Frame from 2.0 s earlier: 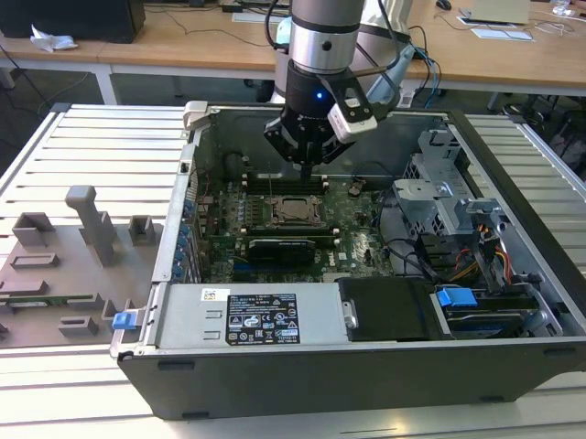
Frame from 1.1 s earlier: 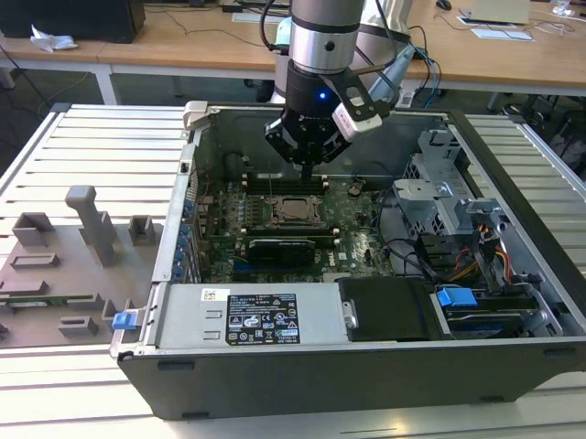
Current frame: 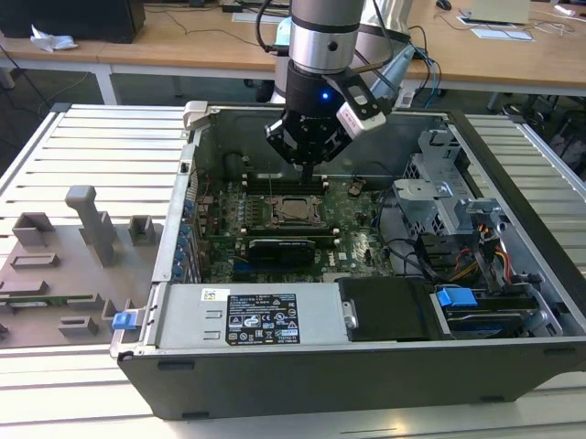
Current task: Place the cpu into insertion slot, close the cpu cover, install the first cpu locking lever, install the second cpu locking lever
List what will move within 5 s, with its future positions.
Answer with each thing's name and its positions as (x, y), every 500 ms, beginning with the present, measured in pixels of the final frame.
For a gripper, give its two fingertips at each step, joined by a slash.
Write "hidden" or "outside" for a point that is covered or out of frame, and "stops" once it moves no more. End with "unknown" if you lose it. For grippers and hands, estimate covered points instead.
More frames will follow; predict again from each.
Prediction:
gripper: (305, 183)/(305, 183) (305, 183)/(305, 183) (305, 183)/(305, 183) (305, 183)/(305, 183) (304, 183)/(304, 183) (297, 182)/(297, 183) (286, 182)/(285, 182) (276, 181)/(275, 181) (270, 180)/(269, 180) (268, 178)/(267, 178) (267, 169)/(266, 169)

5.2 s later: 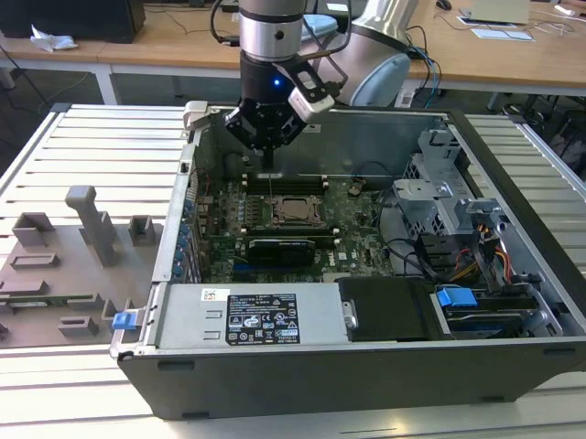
metal cpu locking lever: (270, 182) (270, 182) (270, 182) (270, 182) (270, 182) (273, 183) (285, 186) (291, 188) stops
gripper: (266, 167)/(266, 167) (263, 167)/(262, 167) (263, 167)/(262, 167) (262, 169)/(262, 169) (262, 171)/(262, 171) (264, 169)/(264, 169) (270, 169)/(269, 169) (274, 170)/(273, 170) (274, 174)/(274, 174) (274, 180)/(273, 180) (276, 185)/(275, 185)

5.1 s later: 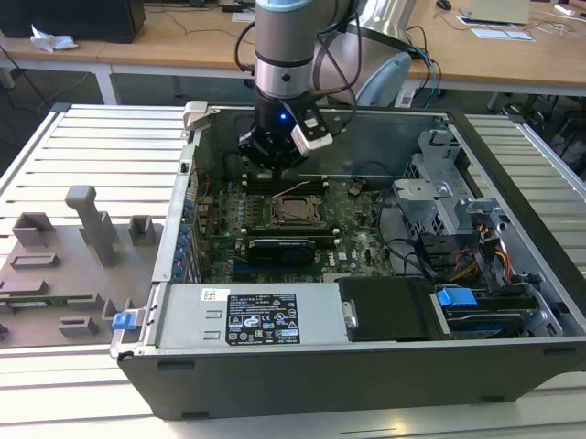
gripper: (276, 185)/(276, 185) (279, 187)/(278, 187) (281, 188)/(281, 188) (285, 190)/(285, 190) (291, 191)/(290, 191) (295, 192)/(294, 192) (298, 193)/(298, 193) (300, 195)/(300, 195) (303, 195)/(302, 195) (303, 192)/(303, 192) (305, 203)/(305, 203)

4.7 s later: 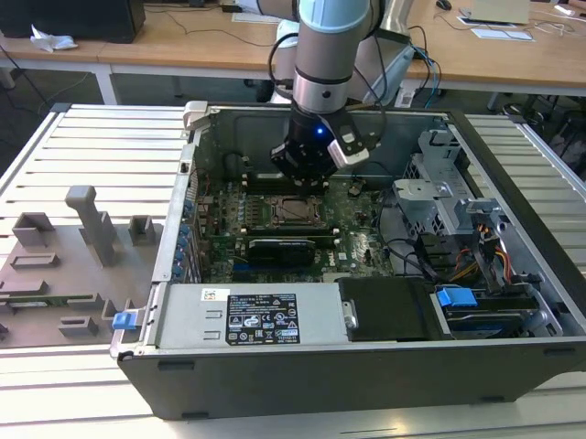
gripper: (304, 197)/(304, 197) (305, 207)/(305, 207) (307, 217)/(307, 217) (307, 217)/(307, 217) (307, 208)/(307, 208) (308, 201)/(308, 201) (309, 195)/(308, 195) (310, 187)/(309, 187) stops

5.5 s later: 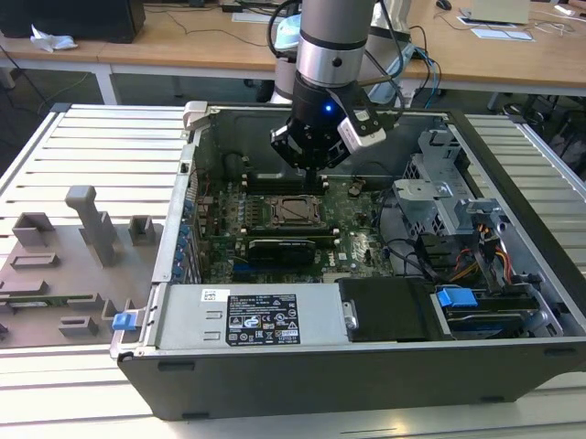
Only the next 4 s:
gripper: (307, 186)/(307, 186) (295, 187)/(295, 187) (288, 187)/(287, 187) (286, 191)/(286, 191) (287, 206)/(287, 206) (287, 210)/(287, 210) (288, 207)/(288, 207) (287, 215)/(287, 215) (281, 219)/(281, 219)

